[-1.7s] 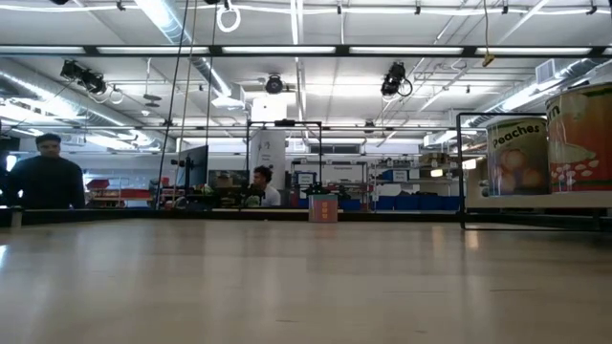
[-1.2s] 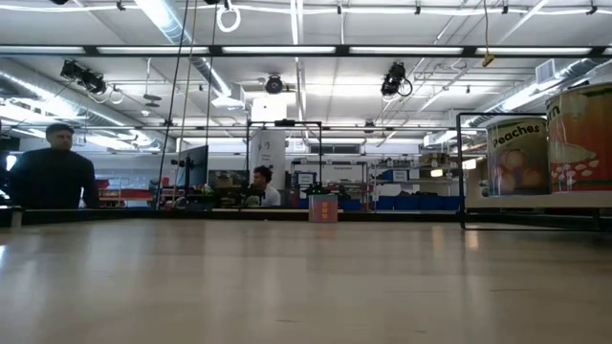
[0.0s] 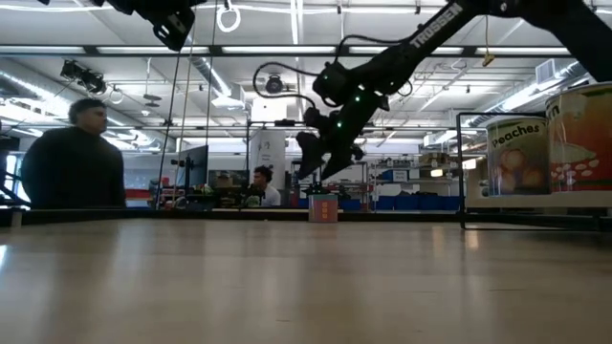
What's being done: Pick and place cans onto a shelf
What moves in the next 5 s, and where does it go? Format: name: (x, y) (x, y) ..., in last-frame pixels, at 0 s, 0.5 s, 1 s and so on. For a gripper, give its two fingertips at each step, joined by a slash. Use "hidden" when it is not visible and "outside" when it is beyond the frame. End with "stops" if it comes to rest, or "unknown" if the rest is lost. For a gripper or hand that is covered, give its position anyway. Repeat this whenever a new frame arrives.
small pink can: (323, 208) (323, 208) (321, 208) (332, 207) (350, 205) (364, 205) (369, 209) (373, 209) (380, 208) (386, 72) (570, 2)
robot's left gripper: outside (203, 16)/(203, 15) (202, 24)/(201, 23) (200, 28)/(199, 26) (200, 28)/(199, 27) (200, 28)/(199, 27) (200, 28)/(199, 27) (197, 26)/(196, 25) (197, 26)/(196, 25) (198, 23)/(197, 22) (200, 19)/(199, 18)
robot's right gripper: (299, 178)/(321, 179) (304, 196)/(327, 198) (304, 202)/(324, 202) (312, 204)/(331, 204) (342, 198)/(359, 201) (347, 198)/(362, 203) (352, 199)/(367, 203) (358, 199)/(370, 203) (368, 199)/(380, 203) (374, 57)/(389, 83) outside

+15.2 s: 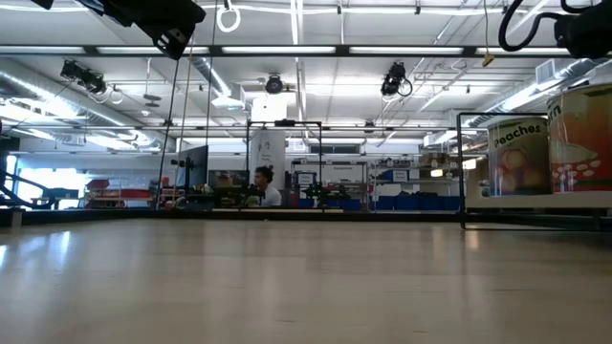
mandarin oranges can: hidden hidden hidden hidden hidden hidden hidden hidden (47, 212) (271, 212) (343, 212)
robot's left gripper: (200, 17)/(199, 16) (200, 17)/(200, 16) outside (142, 15)/(141, 14) outside outside outside outside outside (247, 187)/(228, 186) (231, 145)/(224, 142)
robot's right gripper: outside outside outside outside outside outside outside outside outside outside (326, 22)/(307, 51)

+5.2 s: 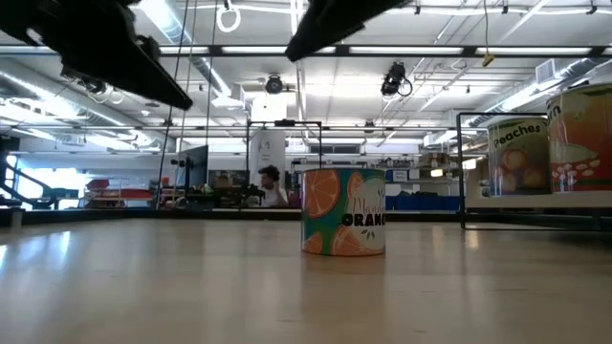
mandarin oranges can: (343, 212) (343, 212) (343, 212) (342, 212) (361, 202) (416, 111) hidden hidden hidden hidden hidden
robot's left gripper: (191, 108)/(184, 104) (165, 91)/(159, 83) (168, 91)/(165, 80) (170, 90)/(167, 80) (171, 90)/(168, 80) (180, 87)/(179, 80) (200, 41)/(195, 31) (197, 31)/(192, 19) stops
robot's right gripper: (326, 34)/(294, 57) (361, 101)/(294, 104) (381, 162)/(303, 161) (378, 183)/(304, 183) (365, 181)/(326, 186) (405, 101)/(404, 114) outside outside outside outside outside

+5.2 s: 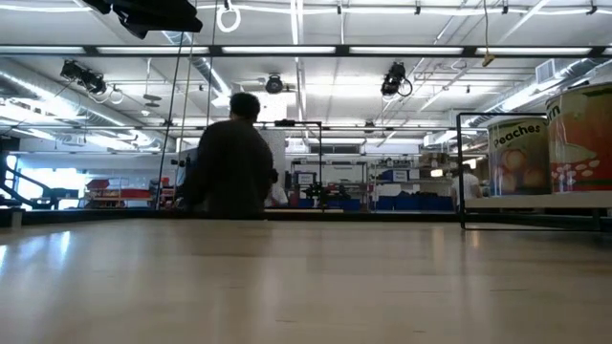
robot's left gripper: (200, 27)/(194, 16) (200, 27)/(194, 16) (200, 27)/(194, 15) (200, 27)/(195, 15) (201, 24)/(196, 13) (202, 23)/(196, 12) (202, 23)/(196, 12) (199, 21)/(193, 10) (199, 23)/(192, 11) (190, 25)/(180, 13) (190, 25)/(180, 13)

